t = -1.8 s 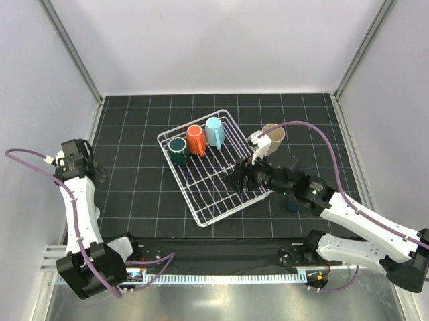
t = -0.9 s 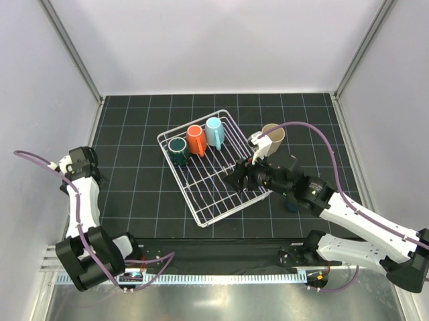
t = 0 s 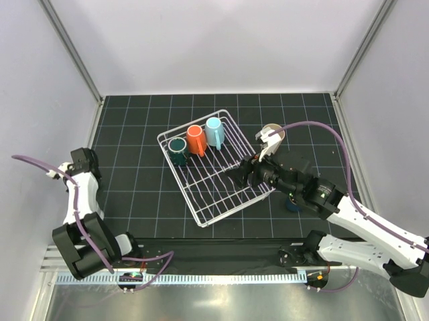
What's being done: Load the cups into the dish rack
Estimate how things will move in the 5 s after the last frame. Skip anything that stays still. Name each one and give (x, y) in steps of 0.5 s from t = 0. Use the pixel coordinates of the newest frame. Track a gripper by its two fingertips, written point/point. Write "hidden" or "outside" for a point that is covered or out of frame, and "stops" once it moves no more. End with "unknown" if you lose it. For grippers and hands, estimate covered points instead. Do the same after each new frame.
white mug: (94, 209) (112, 201) (133, 189) (154, 178) (174, 166) (174, 164) (191, 163) hidden hidden hidden hidden
left gripper: (97, 198)/(90, 203) (110, 192)/(104, 197) (128, 181)/(124, 187) (147, 171)/(143, 177) (166, 160)/(162, 167) (164, 159)/(161, 165) (169, 166)/(159, 163) (163, 170)/(153, 166) (163, 172)/(153, 168) stops
right gripper: (224, 173)/(231, 169) (231, 174)/(237, 169) (212, 179)/(220, 169) (194, 184)/(203, 170) (175, 189)/(186, 171) (169, 183)/(182, 170) (191, 177)/(198, 168) (214, 163)/(219, 157) (217, 163)/(222, 157) stops

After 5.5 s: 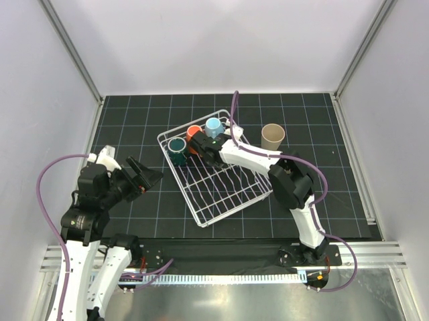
tall beige tumbler: (272, 139) (272, 139) (272, 139) (272, 139) (272, 139) (272, 139) (272, 139) (272, 139) (270, 142) (257, 154) (245, 167)
left gripper: (164, 175)/(153, 170) (165, 176)/(154, 171) (164, 177)/(155, 172) (171, 176)/(162, 171) (194, 180)/(186, 172) (225, 191)/(219, 179) (222, 189)/(216, 177) (218, 190)/(212, 179) (216, 190)/(210, 179) (217, 188)/(210, 178) (218, 186)/(210, 177)
right gripper: (217, 165)/(225, 160) (215, 166)/(225, 161) (225, 171)/(233, 164) (260, 173)/(264, 163) (295, 175)/(298, 162) (296, 173)/(303, 160) (287, 150)/(293, 138) (282, 143)/(287, 138) (276, 141)/(281, 140) (264, 153)/(270, 153) (252, 166)/(259, 166)

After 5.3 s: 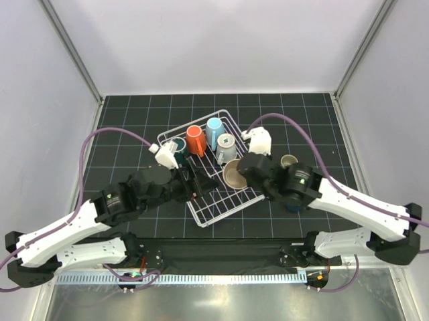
tall beige tumbler: (237, 175) (230, 180) (226, 183) (219, 183) (206, 181) (196, 178) (193, 179) (186, 182) (183, 181) (191, 172) (203, 156)
left gripper: (219, 185)/(210, 177) (223, 183)/(217, 176) (220, 186)/(216, 181) (211, 189)/(207, 183) (193, 190)/(188, 181) (177, 190)/(171, 180) (173, 192)/(167, 180) (167, 194)/(161, 182) (164, 194)/(158, 183) (167, 188)/(161, 182) (165, 184)/(160, 182)
right gripper: (244, 174)/(251, 174) (236, 180)/(243, 180) (233, 183)/(241, 183) (226, 185)/(237, 183) (213, 186)/(227, 178) (201, 186)/(219, 173) (207, 177)/(219, 166) (201, 171)/(212, 160) (195, 172)/(209, 161) (201, 163)/(214, 154) (203, 149)/(219, 141)

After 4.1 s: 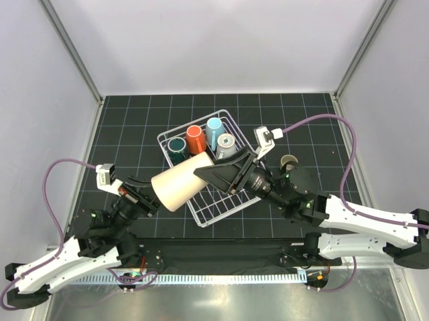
tall beige tumbler: (182, 181) (195, 169) (205, 151) (209, 150) (210, 152) (207, 159) stops
left gripper: (164, 194)/(158, 183) (168, 186)/(163, 182) (163, 184)/(158, 182) (163, 184)/(159, 182) (164, 185)/(160, 183) (165, 185)/(161, 183) (167, 185)/(163, 182) (166, 183)/(161, 181) (167, 183)/(161, 179) (214, 176)/(207, 169) (270, 177)/(266, 167)
right gripper: (194, 172)/(208, 161) (203, 159)/(216, 151) (203, 145)/(219, 137) (201, 148)/(220, 141) (198, 151)/(221, 144) (192, 160)/(217, 151) (191, 162)/(217, 153) (190, 161)/(218, 152) (201, 156)/(223, 147) (271, 150)/(283, 139) (303, 156)/(311, 142)

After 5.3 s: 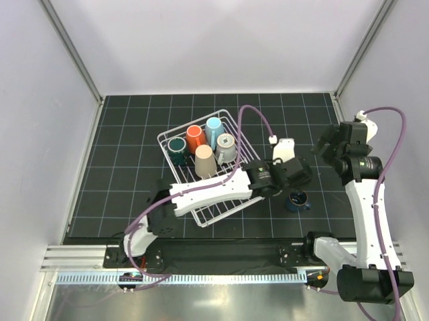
dark blue mug: (298, 201) (298, 201) (298, 201) (298, 201) (297, 202) (296, 203) (280, 203) (254, 203) (211, 197) (196, 191) (196, 186)
left gripper: (308, 183)/(302, 174) (307, 192)/(301, 184) (306, 199)/(299, 192) (301, 202)/(297, 195) (296, 203)/(295, 197) (294, 204)/(294, 199) (275, 205)/(276, 200) (245, 205)/(247, 200) (198, 201)/(200, 194) (183, 196)/(183, 189) (183, 191)/(182, 185)
right gripper: (314, 152)/(322, 139) (319, 150)/(328, 139) (322, 149)/(332, 138) (321, 150)/(331, 139) (320, 150)/(330, 139) (319, 152)/(328, 141) (303, 151)/(312, 143) (284, 153)/(293, 147) (251, 170)/(261, 164) (213, 194)/(224, 183) (195, 200)/(207, 188)

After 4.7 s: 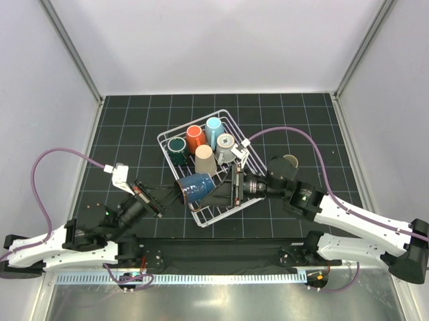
dark blue mug: (196, 189) (196, 184) (195, 181) (214, 174) (240, 165) hidden hidden hidden hidden hidden hidden
left gripper: (183, 194)/(183, 187) (183, 190)/(182, 184) (182, 188)/(181, 182) (176, 189)/(171, 185) (171, 190)/(164, 188) (168, 192)/(161, 190) (162, 194)/(153, 192) (162, 194)/(153, 192) (162, 194)/(153, 192) (164, 194)/(156, 192) (166, 195)/(158, 193)
right gripper: (199, 203)/(211, 189) (192, 199)/(205, 188) (190, 198)/(202, 189) (208, 190)/(218, 182) (231, 181)/(237, 174) (235, 184)/(241, 177) (235, 188)/(241, 182) (238, 188)/(244, 182) (237, 191)/(243, 184) stops

